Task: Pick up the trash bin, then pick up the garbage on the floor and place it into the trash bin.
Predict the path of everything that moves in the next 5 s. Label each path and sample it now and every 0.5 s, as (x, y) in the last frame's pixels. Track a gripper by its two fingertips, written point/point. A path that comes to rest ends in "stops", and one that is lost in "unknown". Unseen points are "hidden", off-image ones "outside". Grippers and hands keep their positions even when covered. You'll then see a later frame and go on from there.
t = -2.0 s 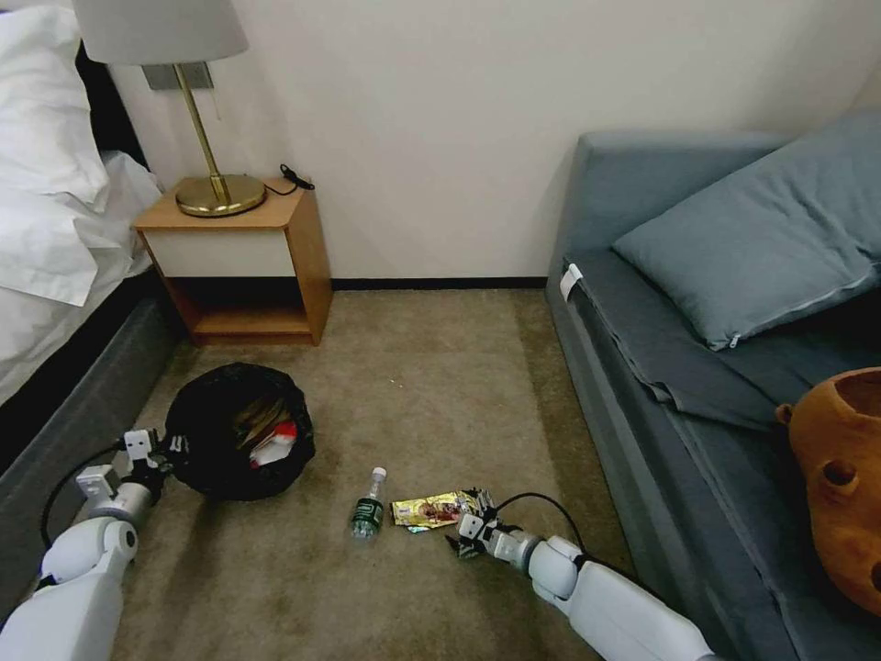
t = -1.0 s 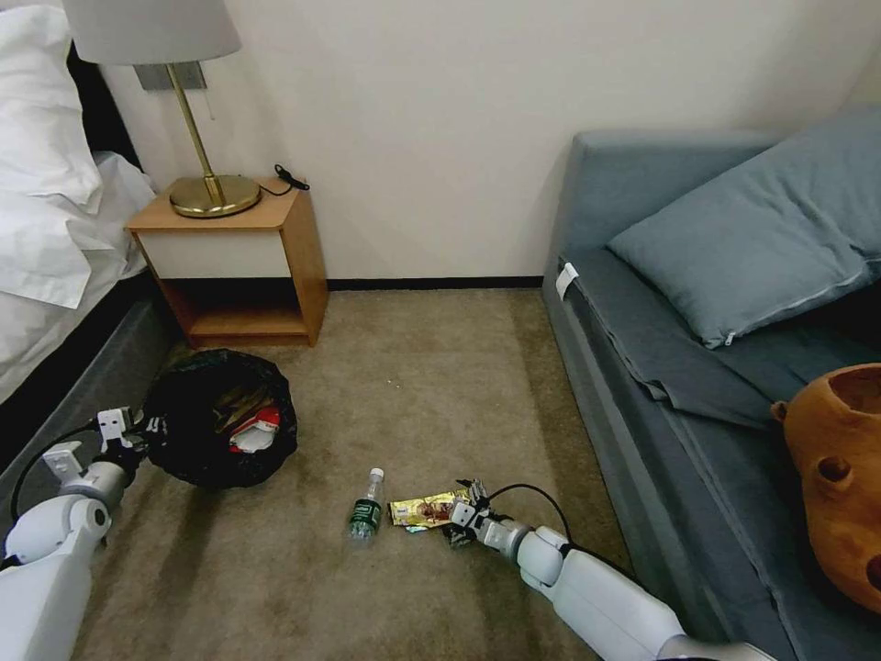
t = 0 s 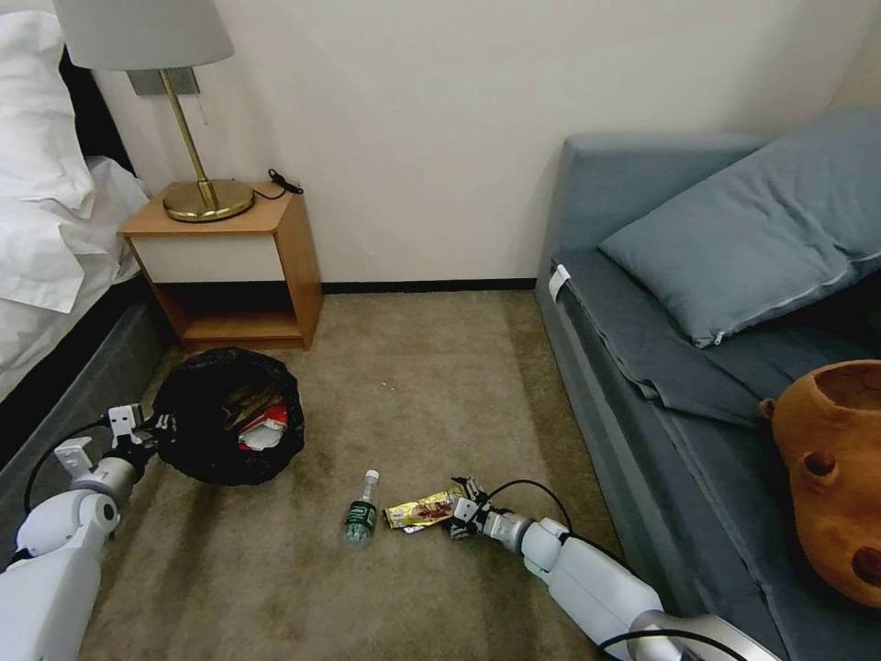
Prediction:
trash bin with black liner: (229, 416) (231, 416) (235, 414) (243, 411) (261, 403) (286, 392) (295, 391) (297, 393) (290, 395) (271, 403) (251, 411)
yellow snack wrapper: (425, 508) (425, 507) (440, 496) (447, 474) (405, 406) (336, 311) (288, 329) (278, 387) (273, 412) (254, 420) (236, 429)
robot's left gripper: (179, 405)/(179, 405) (181, 405)/(182, 405) (186, 403)/(187, 403) (194, 399)/(195, 399) (207, 393)/(207, 393) (238, 382)/(239, 382) (246, 380)/(247, 380) (250, 382)/(251, 382) (242, 384)/(243, 384) (201, 395)/(202, 395) (184, 396)/(185, 396)
robot's right gripper: (467, 487)/(453, 524) (461, 494)/(452, 518) (460, 499)/(459, 502) (463, 485)/(463, 486) (450, 422)/(450, 422) (360, 328)/(360, 329) (301, 360)/(300, 360) (295, 402)/(293, 405) (310, 384)/(289, 409) (342, 409)/(322, 458) (348, 456)/(332, 505)

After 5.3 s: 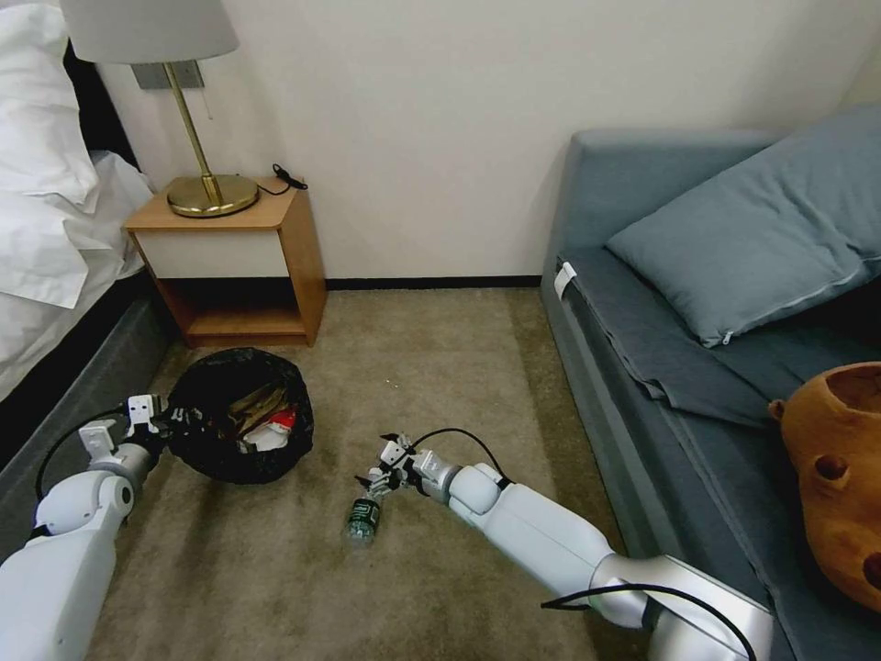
trash bin with black liner: (240, 416) (230, 410) (227, 406) (233, 406) (236, 403) (236, 402) (231, 401) (234, 392) (250, 388) (263, 388) (264, 390)
yellow snack wrapper: (224, 434) (216, 428) (214, 425) (221, 427) (225, 425) (225, 424) (220, 423) (224, 416) (239, 413) (252, 414) (252, 415)
plastic bottle with green label: (365, 508) (365, 508) (365, 508) (365, 507) (368, 503) (372, 488) (372, 419) (305, 326) (257, 331) (252, 360) (257, 395)
robot's left gripper: (190, 401)/(191, 401) (173, 390)/(174, 390) (174, 388)/(174, 388) (183, 388)/(185, 388) (187, 384)/(188, 384) (186, 385)/(187, 385) (178, 385)/(179, 385) (179, 378)/(180, 378) (199, 372)/(200, 371) (217, 373)/(218, 373) (217, 377)/(218, 376)
robot's right gripper: (381, 437)/(356, 477) (370, 469)/(340, 501) (374, 481)/(346, 509) (383, 484)/(354, 513) (387, 494)/(366, 516) (382, 497)/(376, 503) (387, 434)/(382, 439) (342, 310)/(336, 315) (252, 334)/(244, 340) (272, 383)/(264, 389) (282, 369)/(251, 393)

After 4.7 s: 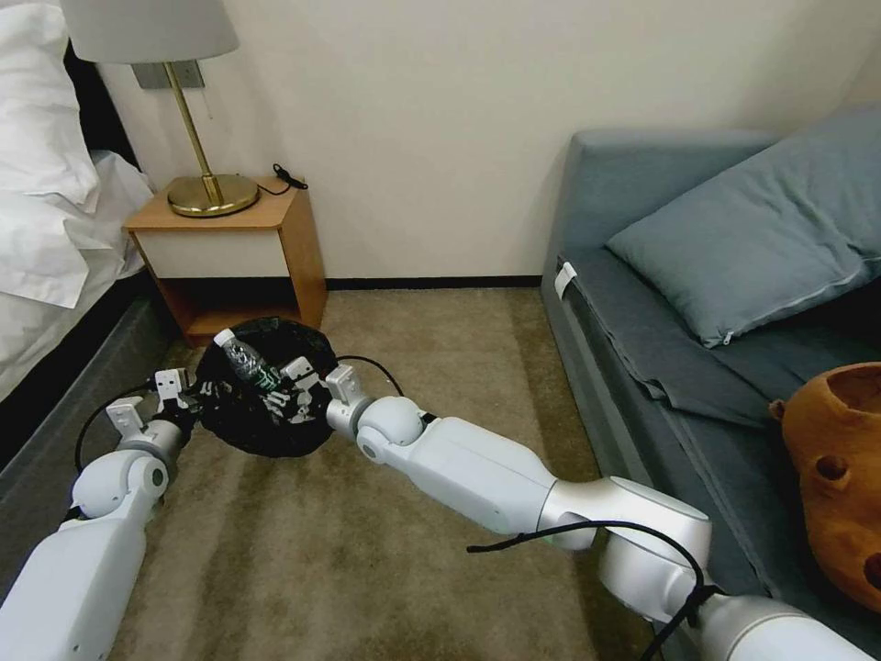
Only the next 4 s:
trash bin with black liner: (267, 387) (258, 390) (244, 391) (225, 404) (214, 418) stops
yellow snack wrapper: (256, 413) (243, 416) (222, 419) (206, 427) (198, 431) (196, 427) (198, 426) hidden hidden
plastic bottle with green label: (251, 365) (263, 398) (277, 405) (253, 413) (239, 416) (234, 412) (235, 411) hidden hidden
robot's left gripper: (219, 374)/(220, 374) (216, 377)/(217, 377) (200, 390)/(201, 390) (176, 411)/(177, 410) (163, 442)/(167, 438) (132, 451)/(162, 425) (86, 407)/(149, 387) (171, 366)/(227, 363) (231, 365)/(280, 366)
robot's right gripper: (273, 375)/(255, 388) (288, 365)/(247, 397) (292, 301)/(245, 333) (337, 295)/(293, 323) (337, 309)/(294, 338) (342, 310)/(297, 334) (384, 314)/(336, 323) (417, 334)/(371, 337) (430, 358)/(388, 361)

